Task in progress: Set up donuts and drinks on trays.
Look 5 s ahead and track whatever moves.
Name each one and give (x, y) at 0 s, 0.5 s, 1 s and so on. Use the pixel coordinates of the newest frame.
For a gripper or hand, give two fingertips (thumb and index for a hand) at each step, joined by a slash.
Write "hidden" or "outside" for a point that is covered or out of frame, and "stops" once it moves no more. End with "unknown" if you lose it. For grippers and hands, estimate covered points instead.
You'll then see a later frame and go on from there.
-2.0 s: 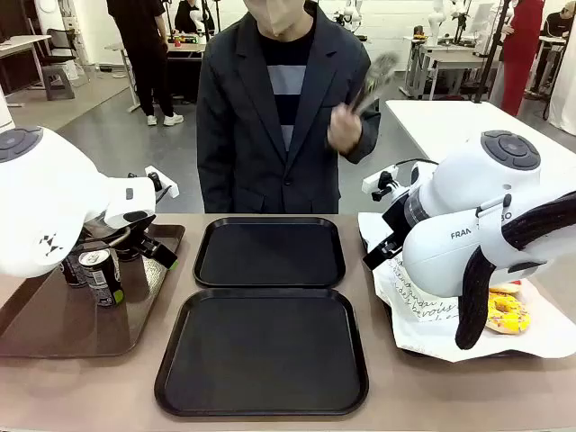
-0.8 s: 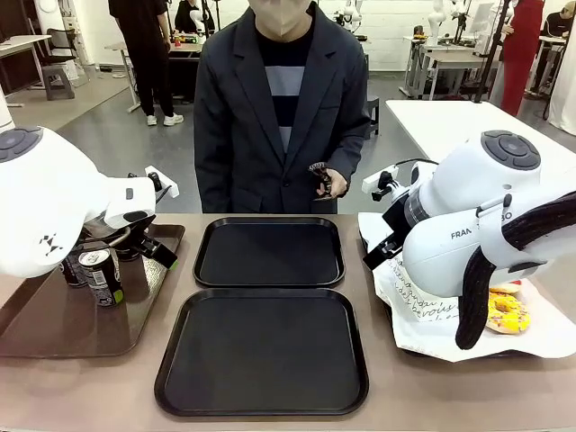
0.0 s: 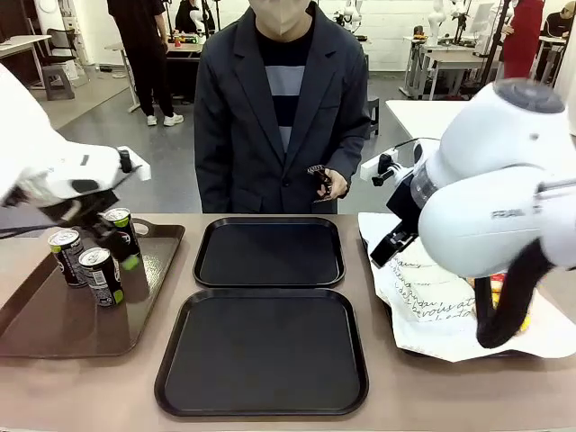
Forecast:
chocolate donut with sprinkles: hidden (464, 247) (464, 247) (464, 247) (464, 247) (464, 247) (464, 247) (464, 247) (463, 243) (457, 227) (452, 211)
metal tongs: (323, 183) (324, 184) (324, 185) (324, 184) (323, 183) (327, 181) (356, 176) (448, 181) (488, 215) (474, 208) (461, 200)
hand on the right: (324, 174)/(326, 186) (326, 174)/(328, 187) (326, 175)/(328, 188) (325, 174)/(328, 188) (324, 173)/(327, 187) (328, 172)/(332, 186) (358, 171)/(363, 186) (449, 172)/(460, 188) (484, 195)/(507, 206) (470, 192)/(490, 203) (455, 190)/(473, 199)
robot's left gripper: (139, 263)/(113, 240) (80, 276)/(60, 248) (93, 272)/(72, 254) (45, 199)/(48, 225) outside outside outside outside outside outside (23, 205)/outside
robot's right gripper: (405, 238)/(374, 261) (436, 256)/(404, 285) (428, 246)/(398, 262) (488, 239)/(488, 217) (564, 291)/outside outside stops

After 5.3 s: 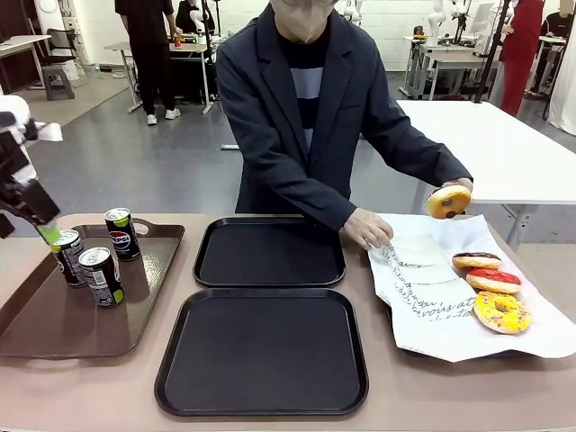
black Pepsi can: (102, 277) (102, 277) (102, 277) (102, 277) (102, 277) (102, 277) (102, 277) (102, 277) (101, 279) (96, 267) (83, 242)
chocolate donut with sprinkles: (448, 202) (395, 184) (326, 171) (269, 175) (272, 196) (291, 223) (309, 250) (313, 256) stops
white paper holder with lettering: (412, 249) (318, 221) (262, 202) (263, 200) (270, 210) (289, 235) (308, 259) (311, 264) stops
metal tongs: (453, 196) (413, 189) (360, 180) (314, 174) (317, 174) (332, 164) (347, 153) (344, 152) (333, 152) (337, 160) (391, 176)
hand on the left: (392, 234)/(388, 245) (300, 205)/(298, 216) (246, 186)/(245, 198) (246, 184)/(245, 196) (249, 189)/(247, 202) (258, 204)/(256, 217) (267, 218)/(264, 233) outside outside outside outside
hand on the right: (446, 188)/(463, 197) (410, 181)/(419, 194) (364, 173)/(368, 186) (327, 166)/(326, 178) (327, 165)/(324, 179) (332, 161)/(334, 177) (337, 157)/(345, 175) (332, 158)/(338, 178) (322, 160)/(329, 179) (327, 165)/(335, 183) (384, 173)/(396, 189)
robot's left gripper: (52, 240)/(9, 234) (106, 246)/(61, 244) (122, 257)/(79, 254) (122, 256)/(79, 254) (122, 258)/(78, 256) (123, 267)/(78, 266) (123, 269)/(77, 268) (120, 273)/(82, 272) (117, 276)/(93, 277) (117, 272)/(88, 274) (101, 233)/(69, 234)

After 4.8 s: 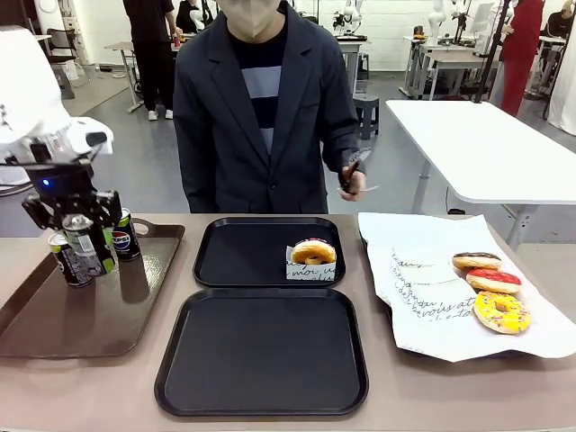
black Pepsi can: (89, 247) (75, 236) (87, 234) (140, 223) (161, 226) (144, 240) (125, 253) (105, 263) (122, 258) (175, 240) (187, 240)
chocolate glazed donut: (476, 262) (476, 262) (476, 262) (476, 259) (466, 232) (450, 192) (411, 157) (337, 129) (277, 146) (276, 174) (297, 210)
white paper holder with lettering: (421, 267) (421, 267) (421, 267) (421, 267) (421, 265) (420, 260) (376, 238) (268, 189) (267, 182) (274, 188) (299, 220)
metal tongs: (355, 173) (445, 181) (509, 216) (522, 223) (504, 206) (473, 183) (431, 163) (371, 151) (323, 157) (322, 157) (342, 144)
hand on the left: outside outside outside (247, 207)/(239, 212) (288, 216)/(283, 226) (357, 232)/(357, 248) (357, 221)/(358, 239) (251, 171)/(253, 185) (250, 168)/(250, 177) (256, 177)/(258, 185) (279, 209)/(281, 220)
hand on the right: (345, 172)/(351, 188) (443, 175)/(463, 190) (512, 199)/(529, 215) (525, 203)/(540, 220) (505, 190)/(517, 205) (472, 174)/(480, 189) (431, 161)/(435, 174) (377, 153)/(379, 163) (334, 151)/(331, 162) (333, 149)/(330, 164) (336, 151)/(342, 167)
robot's left gripper: (110, 246)/(80, 247) (95, 232)/(63, 233) (100, 233)/(68, 234) (160, 221)/(132, 217) (228, 218)/(203, 215) (234, 233)/(209, 228) (129, 258)/(100, 255) (125, 261)/(95, 258) (137, 260)/(107, 257) (192, 238)/(165, 238) (216, 236)/(191, 237)

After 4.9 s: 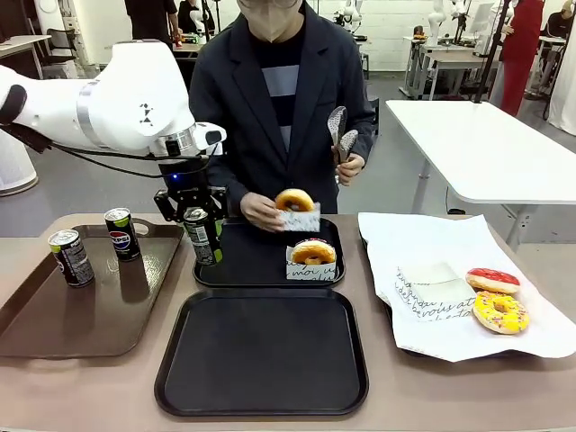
black Pepsi can: (203, 237) (122, 254) (125, 252) (198, 241) (233, 237) (241, 241) stops
chocolate glazed donut: (294, 206) (306, 226) (309, 230) stops
red glazed donut: (493, 282) (493, 282) (493, 282) (493, 282) (493, 282) (493, 282) (493, 282) (493, 282) (492, 280) (484, 264) (451, 223)
white paper holder with lettering: (296, 217) (308, 233) stops
metal tongs: (341, 144) (347, 143) (343, 140) (328, 138) (328, 145) (368, 166) (426, 196) (486, 228) (535, 249) (522, 228) (463, 208)
hand on the left: (277, 206)/(282, 217) (284, 218)/(280, 230) (248, 198)/(242, 205) outside outside outside outside outside outside outside outside
hand on the right: (335, 151)/(341, 167) (339, 150)/(346, 167) (334, 148)/(340, 166) (320, 147)/(327, 163) (319, 151)/(325, 169) (359, 164)/(364, 181) (421, 187)/(429, 205) (487, 212)/(498, 232) (539, 228)/(554, 248) (526, 206)/(541, 226) (456, 196)/(471, 210)
robot's left gripper: (218, 234)/(193, 235) (144, 254)/(113, 254) (141, 250)/(111, 250) (219, 239)/(192, 240) (247, 235)/(223, 234) (258, 238)/(230, 237) (263, 236)/(228, 235) (256, 230)/(215, 227) (247, 236)/(205, 232) (249, 238)/(207, 234) (207, 208)/(163, 208)

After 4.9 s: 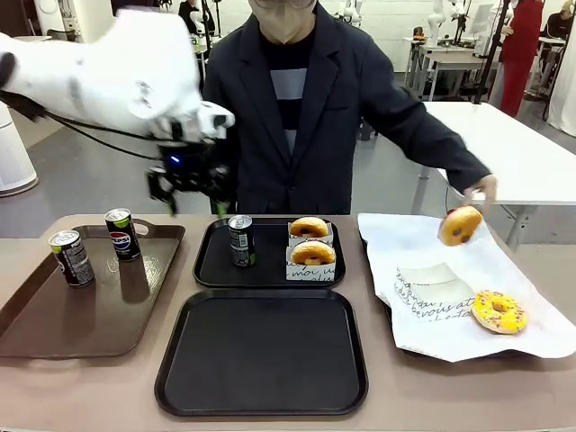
red glazed donut: (460, 226) (423, 212) (421, 201) (420, 189) (389, 161) (342, 147) (273, 151) (268, 158) (270, 181) (302, 314) (317, 363)
white paper holder with lettering: (429, 283) (429, 283) (429, 283) (414, 272) (336, 215) (284, 181) (270, 182) (269, 176) (274, 201) (306, 337) (320, 374)
metal tongs: (473, 209) (427, 203) (414, 197) (413, 188) (393, 173) (364, 163) (324, 158) (326, 147) (346, 144) (366, 150) (364, 155)
hand on the left: outside (260, 202)/(249, 208) (337, 183)/(332, 197) (395, 257)/(391, 276) (317, 203)/(314, 219) (266, 169)/(264, 182) (254, 165)/(252, 175) (251, 158)/(251, 169) (250, 180)/(252, 197) (275, 304)/(279, 339) (286, 345)/(284, 384)
hand on the right: (468, 195)/(483, 211) (416, 198)/(432, 207) (407, 194)/(418, 204) (407, 186)/(417, 195) (391, 170)/(396, 183) (369, 158)/(369, 173) (338, 149)/(334, 163) (339, 145)/(338, 158) (346, 149)/(351, 164) (355, 156)/(364, 173) (352, 159)/(362, 176)
robot's left gripper: (228, 221)/(185, 219) (117, 184)/(68, 188) (83, 198)/(36, 201) (83, 203)/(38, 206) (82, 203)/(38, 205) (85, 217)/(42, 218) (84, 228)/(43, 227) (84, 243)/(43, 242) (89, 252)/(48, 251) (92, 258)/(52, 255) (79, 260)/(70, 260)

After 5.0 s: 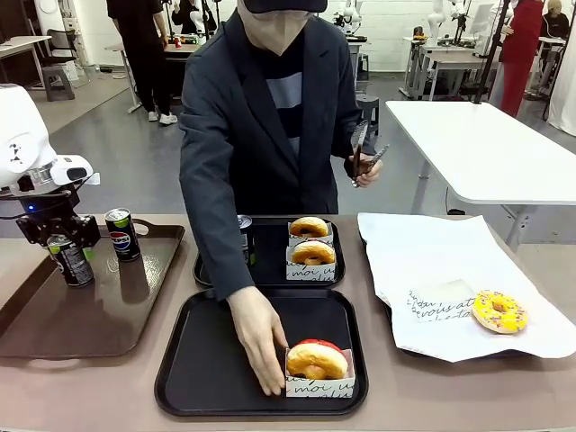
black Pepsi can: (70, 259) (70, 259) (58, 247) (29, 232) (22, 230) (22, 230) (26, 232) (48, 238) (65, 244) (103, 263) (147, 286)
white paper holder with lettering: (441, 301) (441, 301) (441, 301) (441, 301) (441, 301) (441, 302) (428, 293) (352, 246) (277, 201) (238, 169) (245, 170)
metal tongs: (364, 155) (350, 154) (331, 156) (353, 173) (371, 181) (382, 184) (390, 186) (418, 207) (449, 236) (477, 268) (474, 271)
hand on the left: (286, 345)/(284, 384) (222, 210)/(217, 225) (229, 192)/(223, 198) (233, 188)/(228, 195) (247, 176)/(241, 185) (334, 222)/(326, 232) (414, 296)/(409, 313) (333, 245)/(333, 261) (255, 194)/(257, 210) (216, 161)/(219, 176) (223, 162)/(229, 176)
hand on the right: (352, 159)/(362, 176) (339, 159)/(348, 178) (322, 160)/(331, 179) (341, 168)/(351, 186) (355, 174)/(368, 191) (363, 177)/(377, 193) (368, 178)/(383, 194) (391, 196)/(409, 209) (417, 219)/(438, 231) (445, 241)/(467, 248) (447, 247)/(465, 252)
robot's left gripper: (79, 260)/(70, 260) (75, 260)/(74, 260) (80, 251)/(53, 249) (47, 226)/(16, 223) (41, 228)/(10, 226) (41, 228)/(10, 226) (47, 229)/(17, 225) (79, 243)/(58, 228) (78, 248)/(58, 233) (118, 265)/(100, 253) (170, 292)/(153, 281)

